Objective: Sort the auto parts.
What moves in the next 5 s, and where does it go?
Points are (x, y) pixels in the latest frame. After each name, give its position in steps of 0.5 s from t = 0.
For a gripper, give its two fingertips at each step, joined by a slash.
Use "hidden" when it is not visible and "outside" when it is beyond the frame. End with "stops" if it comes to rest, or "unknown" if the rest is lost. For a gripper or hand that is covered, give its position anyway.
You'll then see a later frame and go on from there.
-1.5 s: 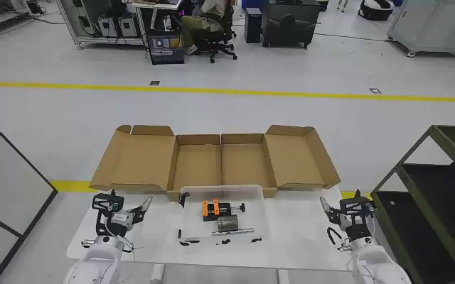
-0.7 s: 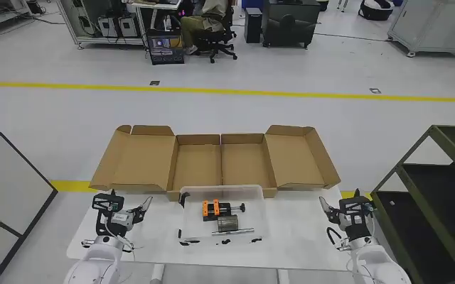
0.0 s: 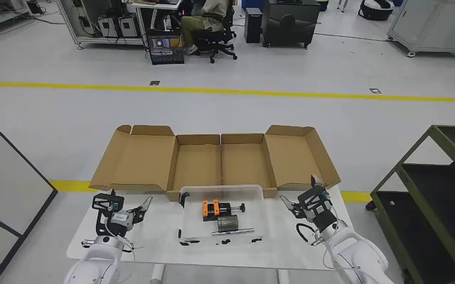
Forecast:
orange and black clamp: (220, 209) (220, 209) (220, 209) (220, 209) (220, 209) (220, 209) (219, 208) (217, 205) (214, 202) stops
right gripper: (280, 196)/(312, 175) (259, 205)/(282, 179) (237, 213)/(253, 182) (229, 217)/(240, 186) (223, 216)/(232, 192) (220, 224)/(226, 200) (221, 228)/(224, 204) (224, 223)/(226, 202) (227, 218)/(228, 200) (219, 221)/(223, 204) (219, 229)/(220, 209)

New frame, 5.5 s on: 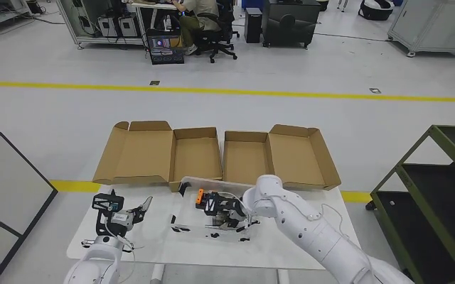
dark metal cylinder: (222, 220) (223, 219) (223, 219) (221, 220) (220, 221) (220, 223) (220, 224) (221, 219) (223, 212) (233, 195) (253, 163)
silver metal rod: (226, 228) (226, 228) (226, 228) (226, 229) (226, 230) (226, 231) (225, 232) (227, 227) (230, 222) (231, 218) (231, 218)
right gripper: (214, 224)/(218, 209) (225, 224)/(225, 208) (225, 225)/(225, 209) (222, 227)/(221, 211) (222, 229)/(221, 213) (221, 231)/(221, 215) (219, 232)/(220, 216) (220, 228)/(222, 211) (222, 223)/(224, 205) (230, 206)/(234, 188) (246, 170)/(257, 157)

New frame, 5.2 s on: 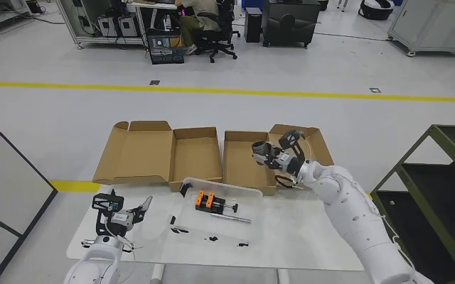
dark metal cylinder: (261, 150) (262, 160) (257, 165) (252, 169) stops
left gripper: (113, 190)/(151, 197) (113, 190)/(151, 197) (113, 190)/(151, 197) (113, 190)/(151, 197) (113, 190)/(151, 197) (113, 190)/(151, 197) (113, 190)/(151, 197) (128, 173)/(167, 190) (143, 157)/(182, 183) (217, 163)/(236, 198) (205, 171)/(230, 209)
right gripper: (253, 156)/(266, 144) (255, 165)/(264, 154) (245, 164)/(258, 149) (236, 164)/(251, 145) (227, 181)/(241, 155) (218, 210)/(228, 177) (218, 210)/(228, 177) (231, 202)/(245, 170) (244, 194)/(263, 163) stops

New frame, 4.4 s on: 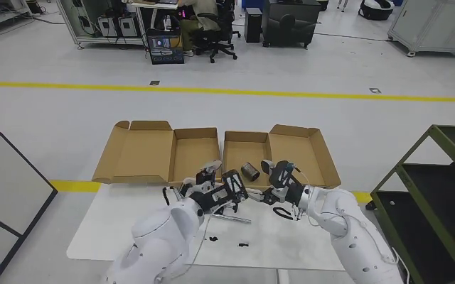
orange and black clamp: (213, 204) (213, 204) (213, 204) (213, 204) (213, 204) (215, 205) (217, 206) (215, 204) (210, 190) (208, 164) (205, 159)
silver metal rod: (231, 218) (231, 218) (231, 218) (231, 218) (231, 218) (231, 220) (230, 223) (229, 229) (229, 235) stops
left gripper: (219, 162)/(237, 195) (207, 169)/(231, 207) (195, 177)/(224, 218) (191, 181)/(217, 217) (195, 187)/(212, 209) (201, 192)/(209, 208) (205, 194)/(208, 209) (204, 193)/(203, 207) (199, 179)/(197, 194) (198, 154)/(196, 167) (199, 146)/(195, 159)

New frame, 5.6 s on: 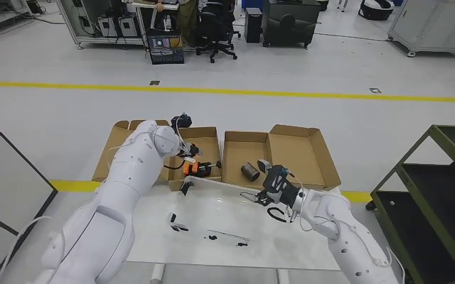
left gripper: (200, 151)/(194, 163) (213, 149)/(187, 165) (203, 150)/(212, 173) (213, 159)/(223, 190) (223, 165)/(229, 201) (221, 166)/(231, 200) (217, 177)/(228, 207) (215, 192)/(222, 230) (217, 199)/(225, 235) (221, 203)/(229, 231) (223, 212)/(230, 236)
right gripper: (240, 194)/(259, 162) (240, 194)/(259, 162) (240, 194)/(259, 162) (240, 194)/(259, 162) (239, 196)/(258, 164) (247, 202)/(261, 168) (262, 206)/(270, 170) (267, 207)/(273, 171) (268, 211)/(273, 173) stops

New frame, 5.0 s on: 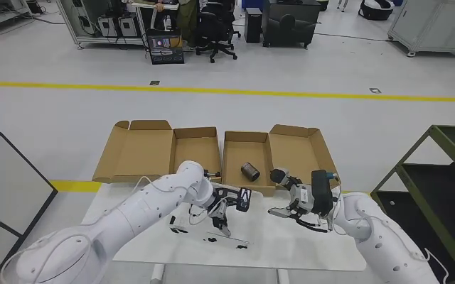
silver metal rod: (228, 237) (228, 237) (228, 237) (230, 235) (236, 226) (234, 211) (230, 195) (220, 172) (210, 163) (204, 162) (203, 169)
left gripper: (223, 212)/(230, 236) (222, 209)/(230, 231) (221, 224)/(224, 236) (225, 229)/(225, 236) (230, 221)/(229, 227) (227, 207)/(226, 213) (223, 192)/(221, 198) (216, 169)/(214, 176) (208, 160)/(206, 167) (202, 157)/(199, 166) (203, 155)/(193, 170)

